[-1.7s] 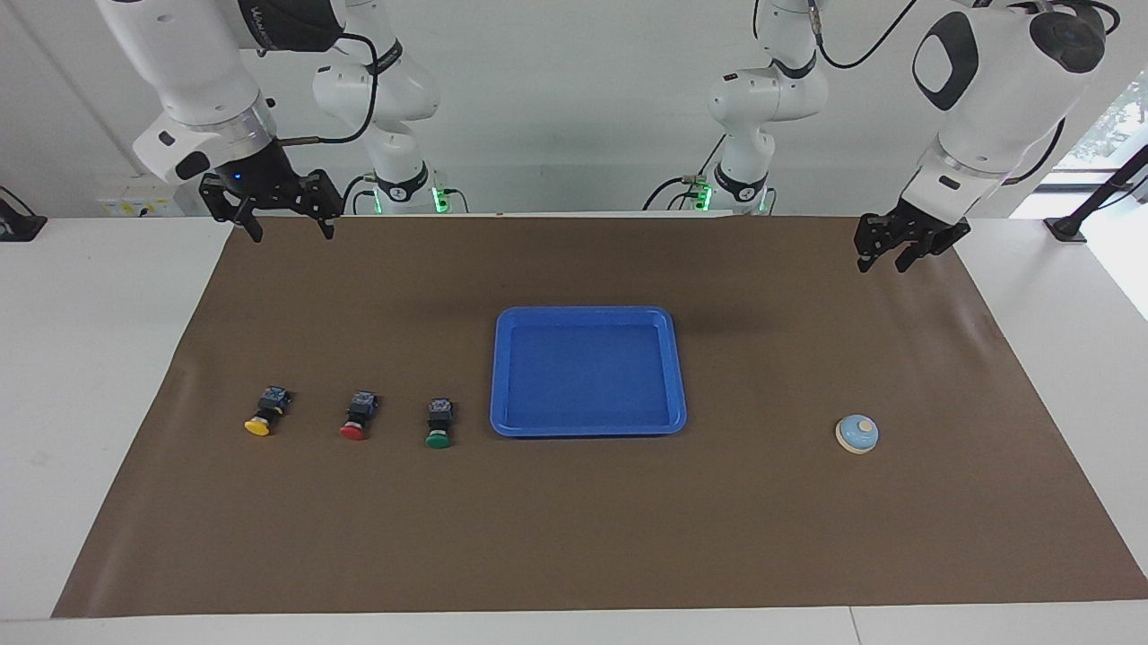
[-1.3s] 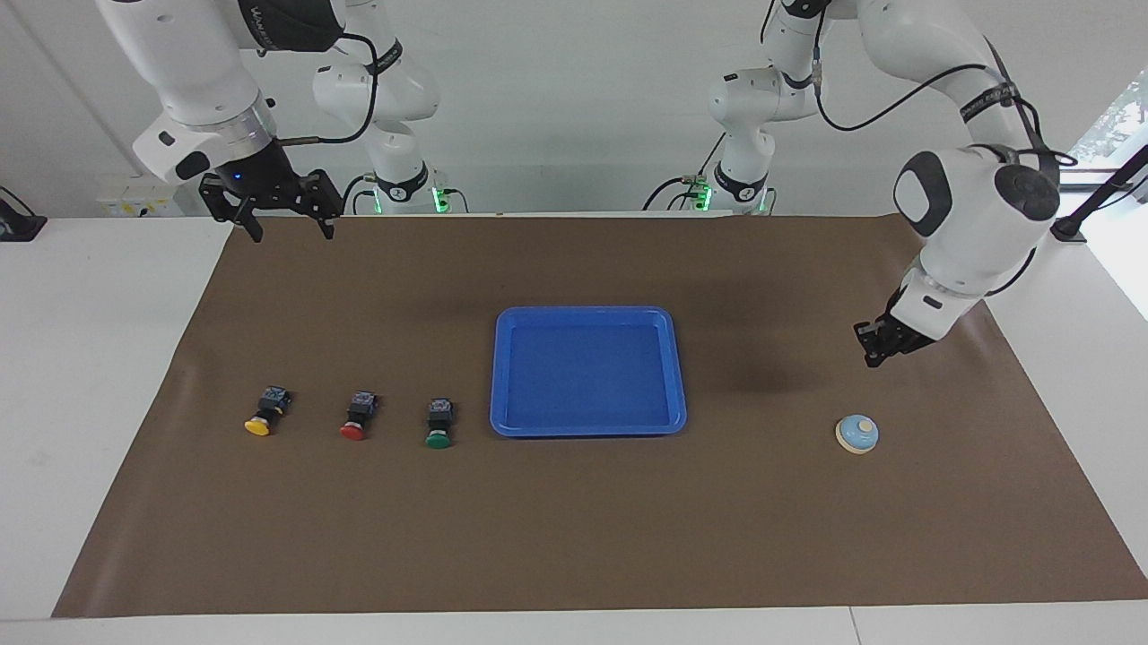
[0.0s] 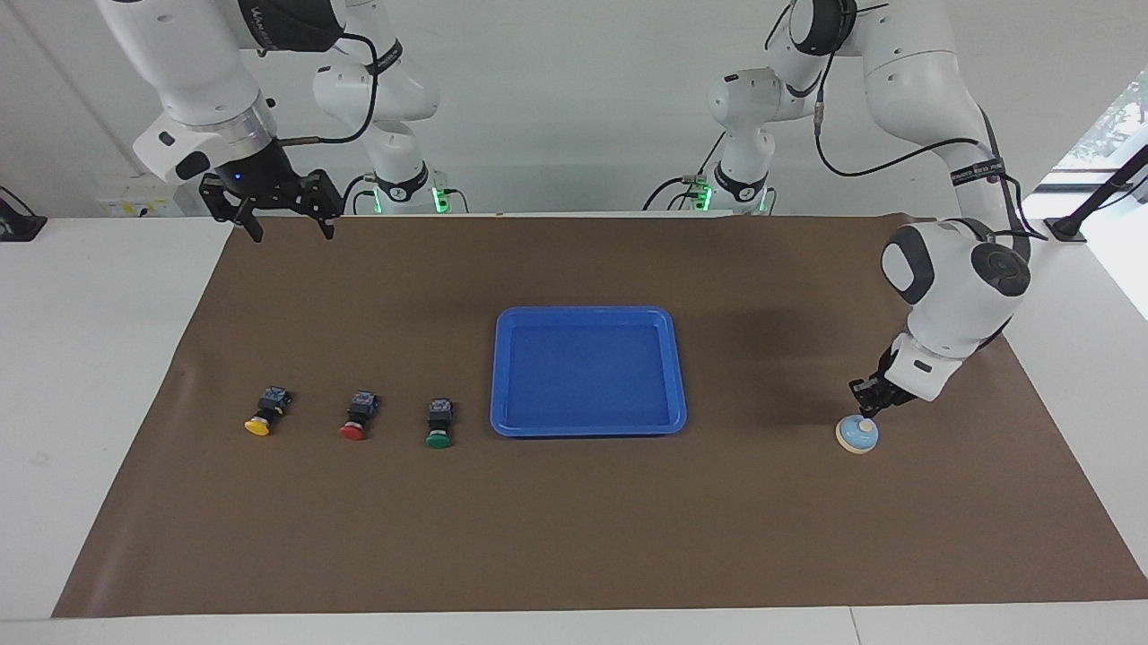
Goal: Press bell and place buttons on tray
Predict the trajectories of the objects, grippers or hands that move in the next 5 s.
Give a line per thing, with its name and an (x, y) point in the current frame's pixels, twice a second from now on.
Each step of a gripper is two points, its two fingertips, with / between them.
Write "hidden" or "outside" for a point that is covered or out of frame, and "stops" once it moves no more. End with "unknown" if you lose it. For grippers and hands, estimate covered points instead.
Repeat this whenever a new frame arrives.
robot's left gripper: (867, 413)/(868, 413) (868, 421)/(869, 421) (869, 424)/(870, 424) (874, 433)/(874, 433) (875, 430)/(875, 430) (884, 326)/(918, 322) (873, 238)/(930, 231) (866, 240)/(922, 234) (845, 241)/(903, 240) stops
robot's right gripper: (261, 236)/(327, 234) (261, 236)/(327, 234) (261, 236)/(327, 234) (261, 236)/(327, 234) (261, 236)/(327, 234) (261, 236)/(327, 234) (261, 236)/(327, 234) (263, 231)/(329, 228) (269, 230)/(334, 228) (283, 259)/(348, 255) (354, 337)/(414, 332)

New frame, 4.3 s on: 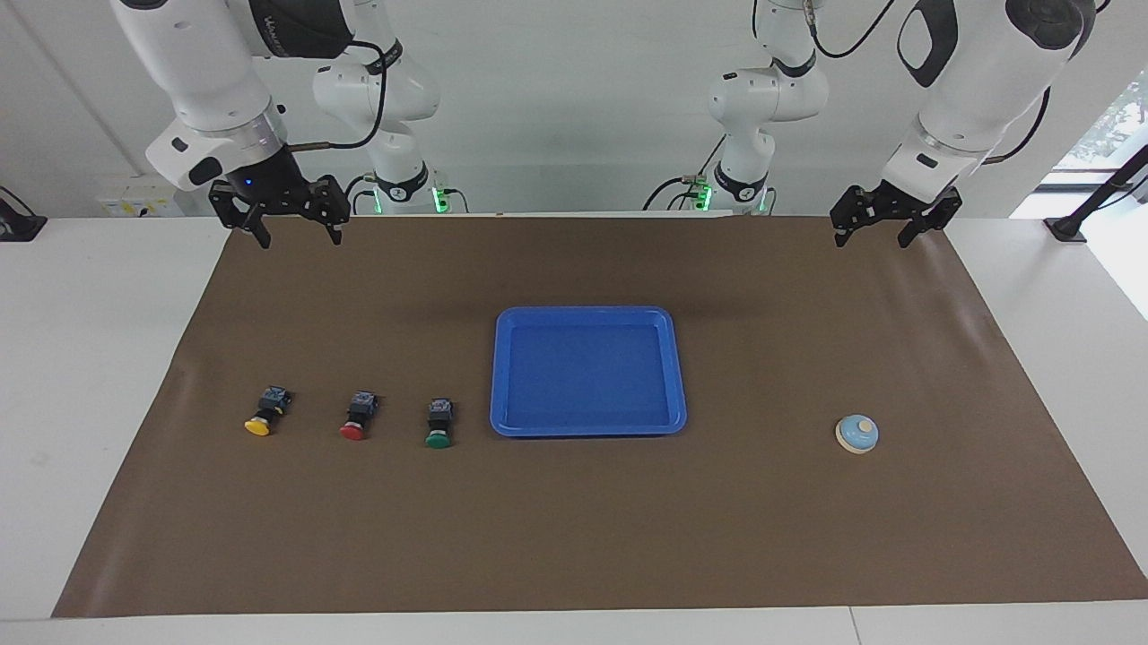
green push button: (439, 423) (439, 423) (439, 423) (439, 423) (439, 423) (439, 423) (451, 415) (500, 381) (534, 369) (540, 379) (534, 381)
robot's right gripper: (269, 241)/(335, 239) (324, 298)/(386, 293) (388, 383)/(444, 377) (416, 425)/(468, 419) (418, 420)/(468, 415) (428, 413)/(454, 410) (431, 411)/(453, 409) (464, 377)/(487, 375) (534, 350)/(557, 348) (531, 371)/(552, 370) (526, 373)/(547, 375)

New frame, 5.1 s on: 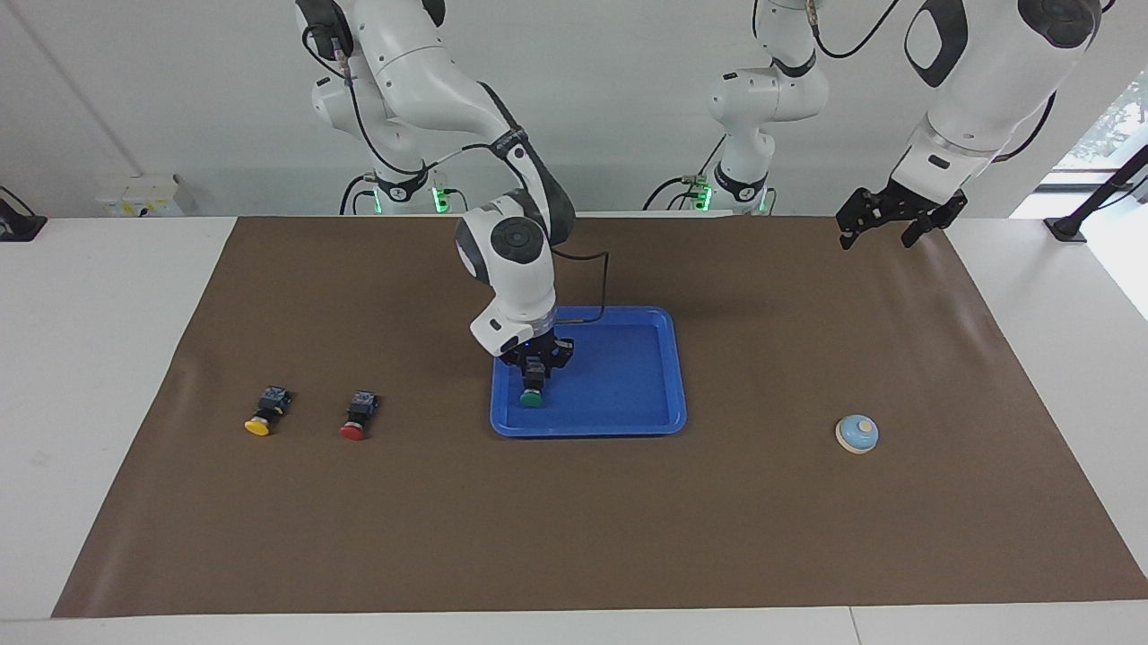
red push button: (359, 416) (359, 416) (359, 416) (359, 416) (359, 416) (364, 416) (368, 405) (487, 368) (574, 361) (588, 372) (583, 376)
robot's right gripper: (526, 374)/(547, 375) (513, 366)/(553, 370) (397, 351)/(451, 362) (321, 381)/(371, 393) (341, 405)/(388, 415) (357, 415)/(376, 420) (358, 405)/(378, 409) (469, 362)/(492, 365) (580, 355)/(601, 357) (571, 378)/(591, 381) (555, 362)/(595, 371)

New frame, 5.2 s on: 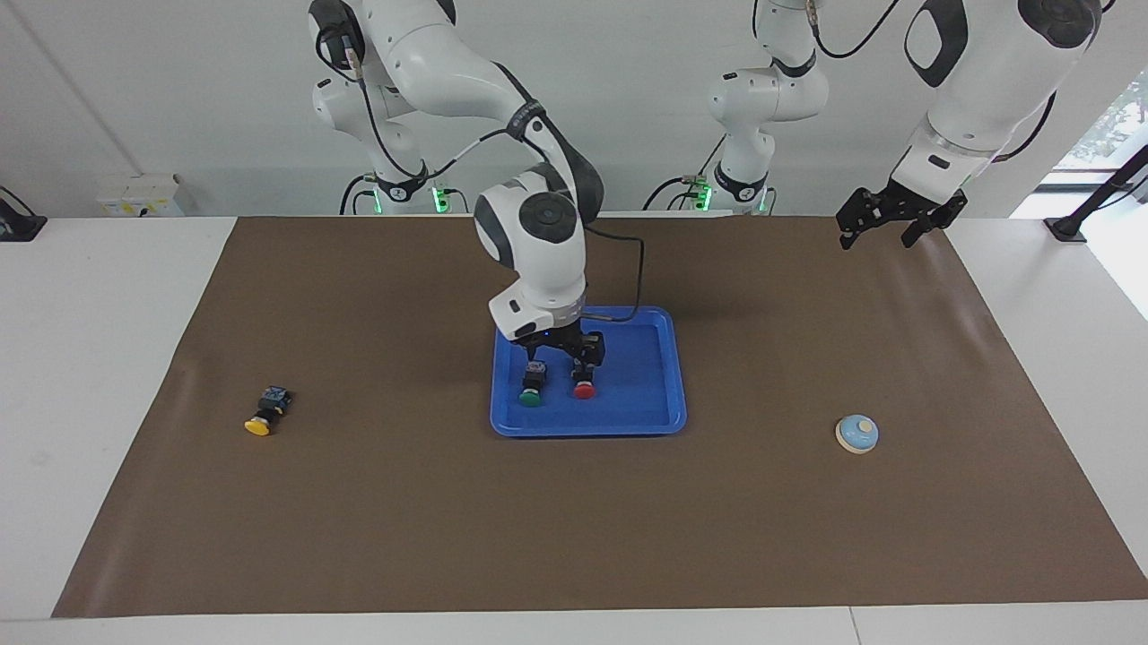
yellow push button: (267, 410) (267, 410) (267, 410) (267, 410) (267, 410) (275, 410) (336, 398) (486, 361) (600, 350) (628, 366) (628, 369)
robot's right gripper: (535, 357)/(583, 370) (370, 369)/(423, 384) (231, 391)/(283, 401) (238, 395)/(286, 405) (246, 398)/(287, 406) (264, 403)/(284, 407) (313, 388)/(336, 391) (487, 346)/(511, 348) (609, 343)/(631, 344) (616, 361)/(636, 362) (588, 352)/(635, 357)

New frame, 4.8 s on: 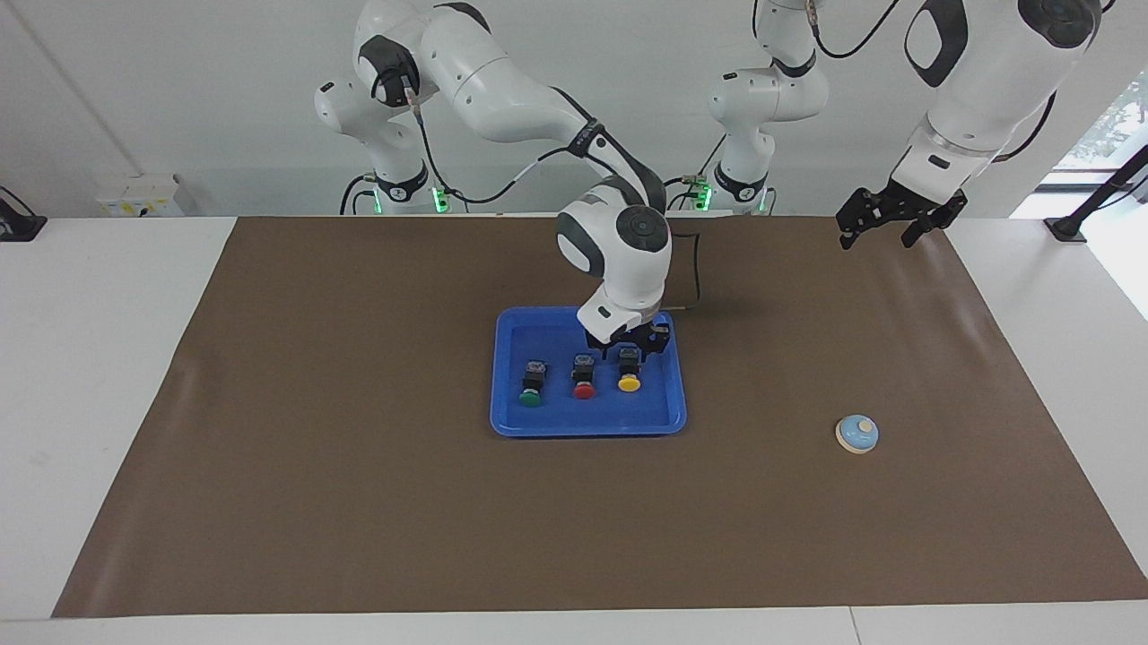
robot's left gripper: (849, 243)/(905, 241) (849, 243)/(905, 241) (849, 243)/(905, 241) (849, 243)/(905, 241) (848, 244)/(905, 241) (862, 277)/(892, 275) (855, 388)/(855, 388) (857, 417)/(857, 417) (867, 422)/(867, 422) stops
robot's right gripper: (606, 357)/(641, 360) (497, 353)/(552, 365) (348, 335)/(411, 338) (282, 284)/(349, 283) (271, 240)/(337, 236) (265, 246)/(330, 243) (259, 239)/(325, 236) stops

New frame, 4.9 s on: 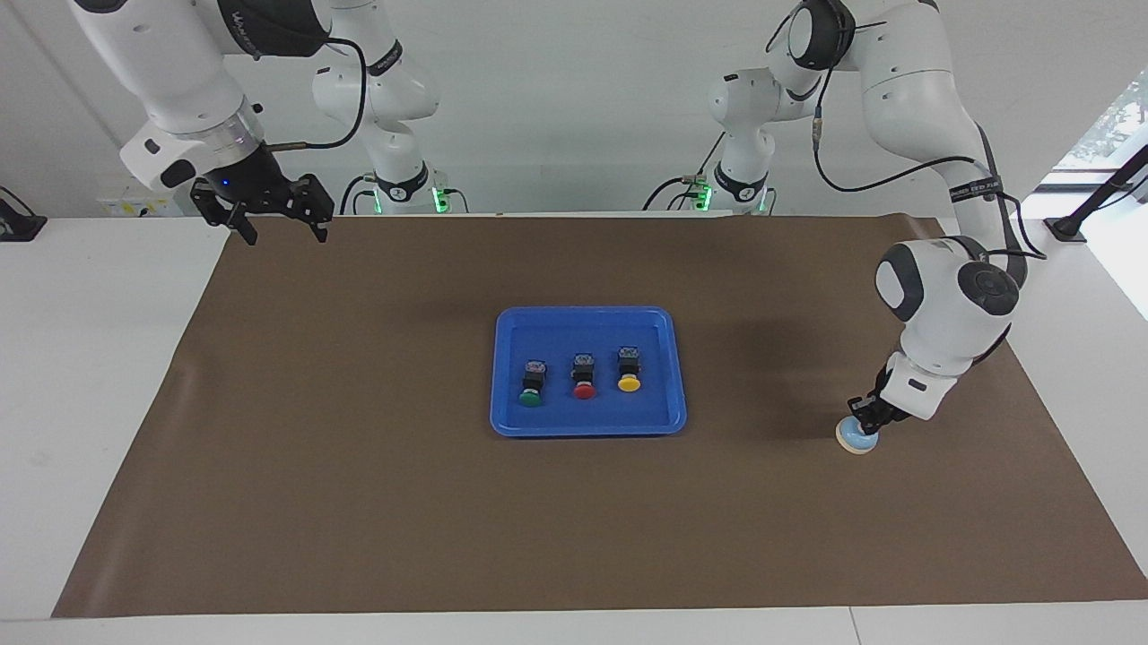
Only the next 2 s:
robot's left gripper: (869, 429)/(869, 429) (886, 396)/(886, 395) (884, 295)/(921, 291) (860, 264)/(918, 259) (849, 256)/(905, 252)

